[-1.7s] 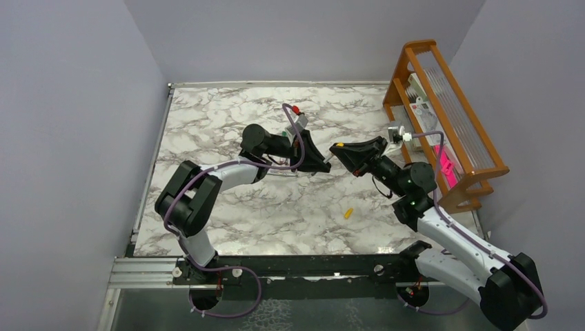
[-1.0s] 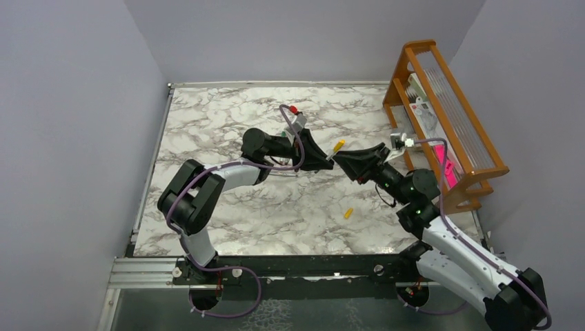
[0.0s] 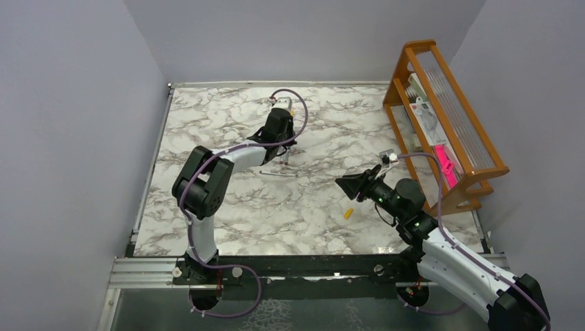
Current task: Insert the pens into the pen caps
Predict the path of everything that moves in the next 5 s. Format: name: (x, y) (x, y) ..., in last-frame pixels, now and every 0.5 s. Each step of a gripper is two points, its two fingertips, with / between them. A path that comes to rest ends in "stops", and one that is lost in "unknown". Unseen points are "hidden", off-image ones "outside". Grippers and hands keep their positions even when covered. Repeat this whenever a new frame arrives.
yellow pen cap: (292, 114) hidden hidden hidden hidden (295, 135) stops
white pen: (278, 174) (278, 174) (278, 174) (278, 174) (278, 174) (278, 174) (278, 174) (286, 176) (299, 176) (303, 170) (303, 170)
robot's left gripper: (292, 134)/(293, 135) (292, 149)/(293, 149) (291, 149)/(294, 149) (292, 149)/(295, 149) (290, 142)/(293, 142) (254, 147)/(267, 145) (247, 153)/(260, 149) (250, 153)/(264, 149) (275, 150)/(289, 149) (293, 154)/(299, 155) (298, 158)/(299, 158)
robot's right gripper: (337, 179)/(343, 176) (337, 181)/(343, 179) (337, 182)/(343, 179) (336, 182)/(342, 180) (322, 186)/(329, 182) (282, 173)/(288, 164) (279, 178)/(283, 171) (286, 180)/(287, 179) (301, 175)/(302, 174) (303, 171)/(304, 170) (304, 169)/(305, 168)

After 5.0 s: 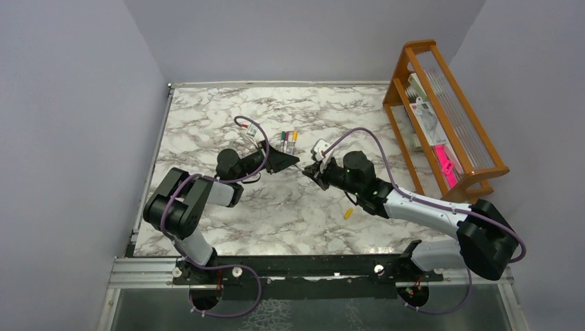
white pen: (303, 170) (304, 165) (305, 160) (308, 152) (309, 150) (309, 145) (313, 148) (309, 165) (306, 173) (305, 168) (309, 157)
robot's left gripper: (298, 158)/(299, 158) (298, 159)/(299, 159) (298, 147)/(298, 146) (305, 144)/(304, 143) (315, 147)/(314, 146) (322, 148)/(317, 136) (301, 138)/(301, 137) (311, 158)/(308, 170) (315, 174)/(313, 180) (317, 179)/(316, 180) (310, 156)/(310, 157)
robot's right gripper: (304, 169)/(305, 168) (307, 170)/(312, 163) (323, 155)/(336, 147) (325, 152)/(337, 145) (323, 151)/(326, 149) (323, 142)/(324, 141) (324, 151)/(325, 150) (315, 164)/(316, 162) (309, 164)/(310, 162) (311, 160)/(320, 151) (339, 177)/(358, 172)

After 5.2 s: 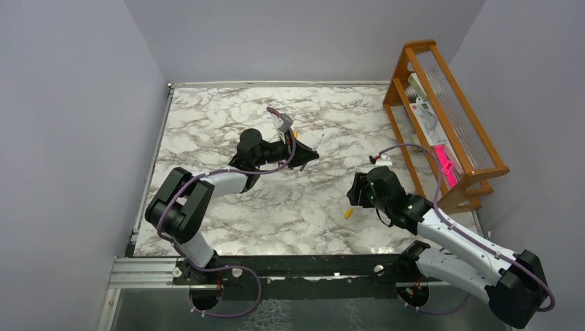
yellow pen cap: (348, 213) (348, 213) (346, 211) (342, 205) (340, 199) (339, 195) (339, 195) hidden hidden hidden (336, 163)
robot's left gripper: (317, 153)/(317, 153) (314, 154)/(315, 155) (314, 156)/(314, 156) (314, 158)/(314, 158) (313, 158)/(314, 159) (314, 159)/(314, 159) (314, 158)/(315, 159) (314, 158)/(315, 158) (314, 158)/(315, 158) (315, 158)/(315, 158) (321, 167)/(321, 167)
robot's right gripper: (349, 193)/(362, 193) (353, 211)/(356, 211) (347, 214)/(348, 214) (338, 206)/(339, 207) (339, 197)/(340, 197) (326, 192)/(346, 188) (329, 201)/(347, 198) (331, 203)/(343, 201) (333, 203)/(341, 202) (335, 202)/(337, 202) (339, 159)/(340, 159)

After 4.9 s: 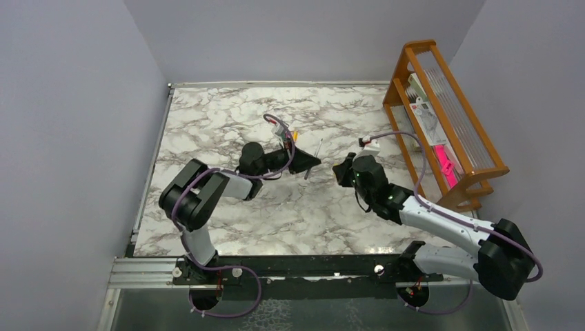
white pen: (314, 159) (323, 176) (324, 175) (325, 173) (326, 172) (330, 168) (335, 164) (338, 165) (334, 159) (313, 141) hidden
yellow pen cap: (335, 169) (340, 138) (336, 142) (334, 145) (334, 148) (337, 147) (342, 144) (346, 145) (343, 140) (318, 124) hidden
robot's left gripper: (320, 160)/(321, 160) (330, 176)/(330, 176) (332, 175)/(332, 175) (333, 174)/(333, 174) (333, 173)/(333, 173) (337, 165)/(337, 165) (342, 161)/(342, 161) (346, 163)/(346, 163) (340, 152)/(340, 152) (317, 138)/(318, 139) (302, 142)/(303, 142)
robot's right gripper: (336, 167)/(338, 167) (341, 136)/(342, 136) (338, 140)/(339, 140) (335, 143)/(336, 144) (334, 146)/(335, 146) (335, 146)/(336, 146) (341, 144)/(342, 144) (344, 147)/(345, 147) (336, 162)/(346, 162) (346, 180)/(356, 180) (345, 185)/(353, 186)

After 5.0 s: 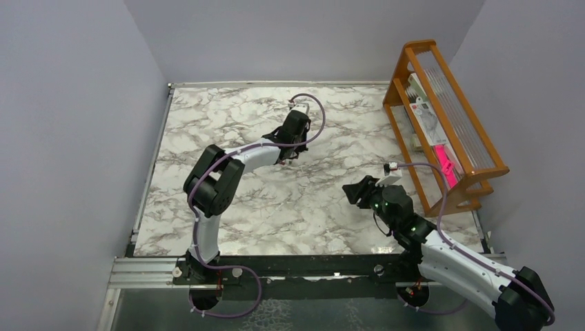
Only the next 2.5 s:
robot's left gripper: (302, 142)/(303, 142) (300, 145)/(301, 145) (297, 146)/(301, 146) (297, 146)/(302, 146) (297, 138)/(303, 138) (300, 124)/(312, 126)
robot's right gripper: (345, 185)/(353, 186) (344, 187)/(352, 188) (343, 191)/(351, 192) (344, 192)/(352, 193) (341, 194)/(354, 194) (326, 187)/(346, 184)

